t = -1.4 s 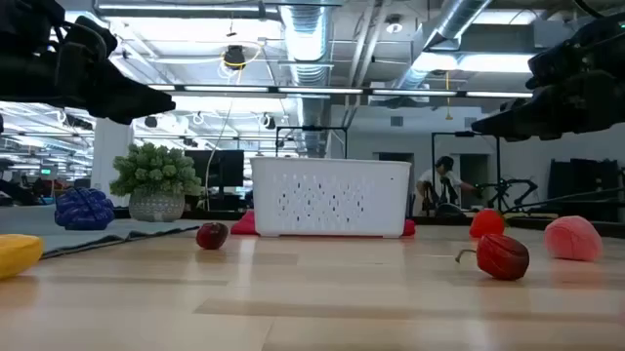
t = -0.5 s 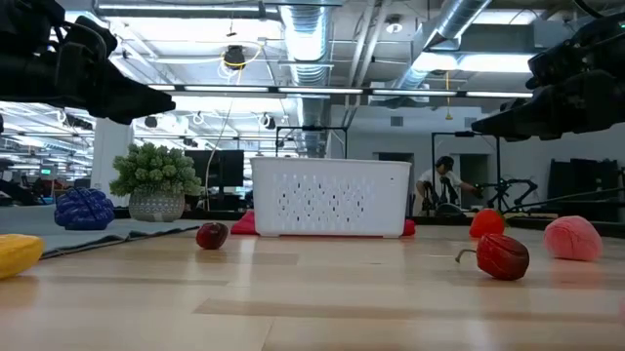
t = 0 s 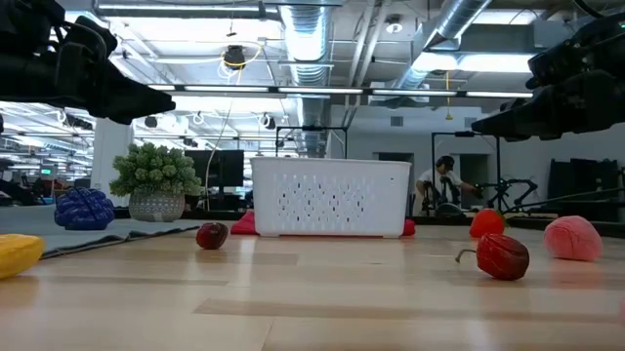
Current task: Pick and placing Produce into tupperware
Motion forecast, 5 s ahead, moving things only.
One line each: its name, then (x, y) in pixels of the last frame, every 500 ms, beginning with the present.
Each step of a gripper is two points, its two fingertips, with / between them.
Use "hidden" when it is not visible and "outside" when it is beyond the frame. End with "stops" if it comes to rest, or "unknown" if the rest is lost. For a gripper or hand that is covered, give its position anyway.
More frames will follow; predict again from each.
red toy strawberry: (487, 225) (487, 225) (487, 225) (487, 225) (487, 225) (487, 225) (487, 225) (487, 225) (480, 223) (459, 205) (407, 129)
robot's left gripper: (174, 108)/(170, 104) (174, 107)/(170, 104) (174, 106)/(170, 103) (173, 109)/(169, 99) (174, 106)/(172, 94) (175, 105)/(174, 93) (175, 101)/(175, 88) (175, 101)/(175, 88) (175, 101)/(175, 88) (175, 103)/(175, 90) (175, 105)/(175, 93)
robot's right gripper: (483, 125)/(473, 128) (482, 123)/(472, 127) (476, 100)/(469, 115) (479, 90)/(470, 107) (496, 94)/(483, 108) (513, 163)/(513, 166) (536, 210)/(532, 205) (522, 226)/(517, 219) (514, 223)/(514, 222) (492, 202)/(492, 202) (444, 131)/(444, 131)

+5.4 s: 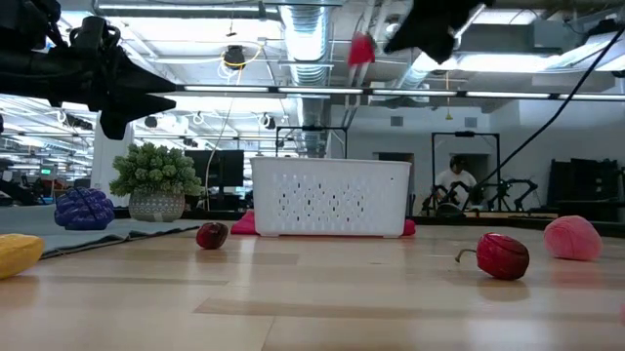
red toy strawberry: (362, 49) (348, 1) (391, 8) (376, 47) (361, 86) (346, 132) (323, 182) (297, 210) (292, 212) stops
robot's right gripper: (386, 47)/(386, 47) outside outside (402, 10)/(401, 11) (376, 77)/(376, 77) (351, 124)/(351, 124) (331, 171)/(331, 171) (327, 156)/(330, 159) (365, 50)/(366, 57) (444, 52)/(442, 61) (515, 114)/(510, 124)

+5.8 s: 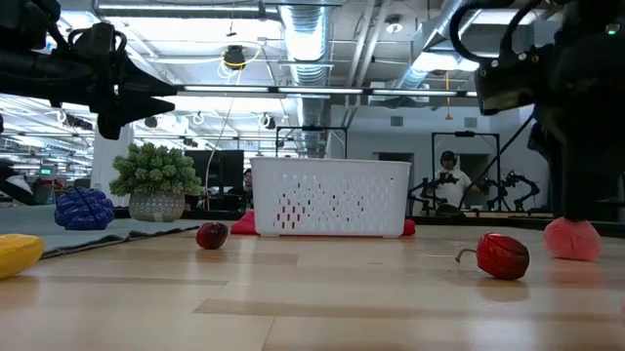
pink toy peach: (572, 239) (568, 238) (544, 232) (489, 172) (477, 105) (501, 55) (525, 6) (535, 21) (498, 73) (481, 82) (485, 63)
robot's right gripper: (573, 218)/(561, 221) (578, 235)/(567, 236) (559, 230)/(551, 232) (495, 182)/(489, 187) (457, 39)/(452, 52) (499, 4)/(493, 17) outside/(526, 16) (549, 15)/(534, 33) (500, 65)/(497, 81) (483, 73)/(482, 88) (488, 62)/(484, 69)

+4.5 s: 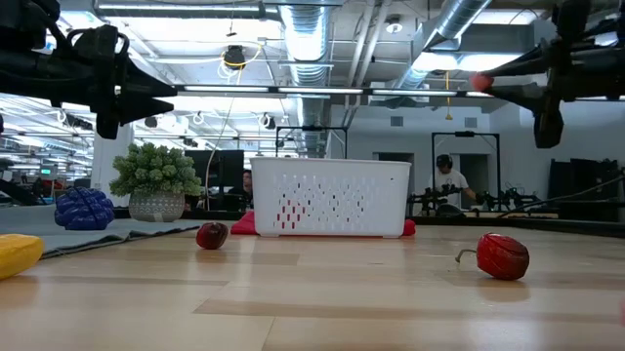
pink toy peach: (481, 82) (485, 63) (486, 66) (465, 74) (377, 43) (354, 109) (332, 176) (318, 215) stops
robot's left gripper: (172, 108)/(176, 97) (172, 108)/(175, 98) (172, 108)/(175, 98) (172, 108)/(175, 99) (172, 108)/(175, 98) (173, 108)/(176, 97) (174, 107)/(176, 96) (173, 109)/(175, 98) (175, 103)/(174, 90) (172, 95)/(169, 82) (158, 115)/(154, 96)
robot's right gripper: (483, 73)/(482, 88) (488, 62)/(484, 69) (487, 71)/(484, 69) (462, 74)/(465, 73) (376, 43)/(378, 53) (349, 127)/(353, 134) (346, 156)/(355, 168) (348, 53)/(350, 77) outside outside (517, 13)/(476, 58)

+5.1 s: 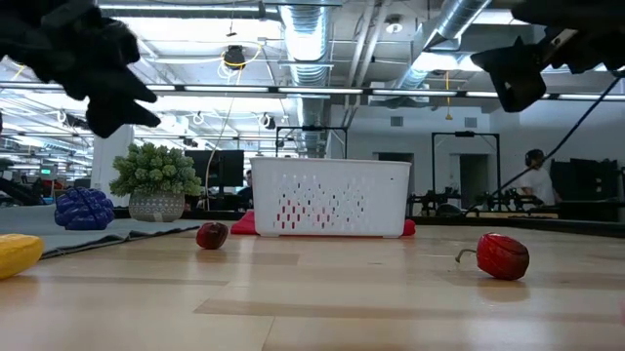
purple toy grapes: (84, 210) (84, 210) (84, 210) (85, 210) (97, 208) (126, 190) (155, 172) (183, 86) (186, 27) (173, 17) (175, 51)
robot's left gripper: (159, 120)/(155, 101) (145, 142)/(132, 133) (115, 183)/(88, 185) (96, 195)/(62, 200) (104, 203)/(72, 209) (95, 195)/(74, 197) (131, 163)/(117, 165) (185, 87)/(177, 83) outside (162, 37)/(157, 17) (162, 81)/(163, 61)
robot's right gripper: (513, 16)/(473, 61) (508, 56)/(467, 95) (534, 55)/(482, 98) (532, 56)/(481, 99) (532, 56)/(481, 100) (532, 56)/(481, 99) (532, 55)/(481, 99) (532, 55)/(481, 98) (531, 55)/(481, 98) (524, 58)/(477, 100) (518, 60)/(474, 101)

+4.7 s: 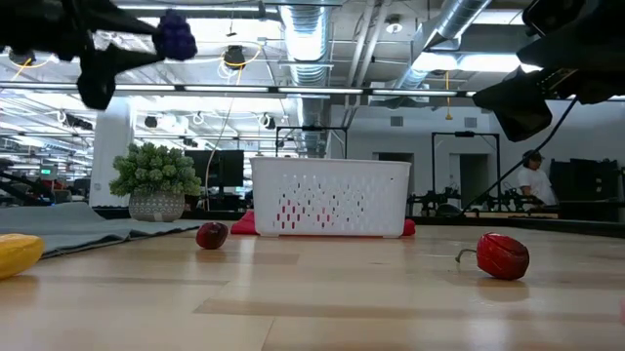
purple toy grapes: (175, 36) (175, 61) (178, 23) (205, 41) (232, 59) (257, 77) (297, 97) (313, 137) (324, 188) (330, 209) (330, 209)
robot's left gripper: (164, 58)/(162, 37) (162, 79)/(162, 61) (167, 42)/(166, 26) (196, 62)/(196, 50) (218, 75)/(219, 64) (242, 90)/(242, 78) (277, 102)/(279, 91) (296, 144)/(301, 137) (282, 154)/(291, 145) (290, 113)/(299, 92) (242, 16)/outside
robot's right gripper: (519, 60)/(475, 100) (518, 60)/(474, 101) (492, 42)/(456, 81) (451, 37)/(434, 64) (480, 26)/(465, 48) (507, 51)/(488, 72) (514, 64)/(493, 85) stops

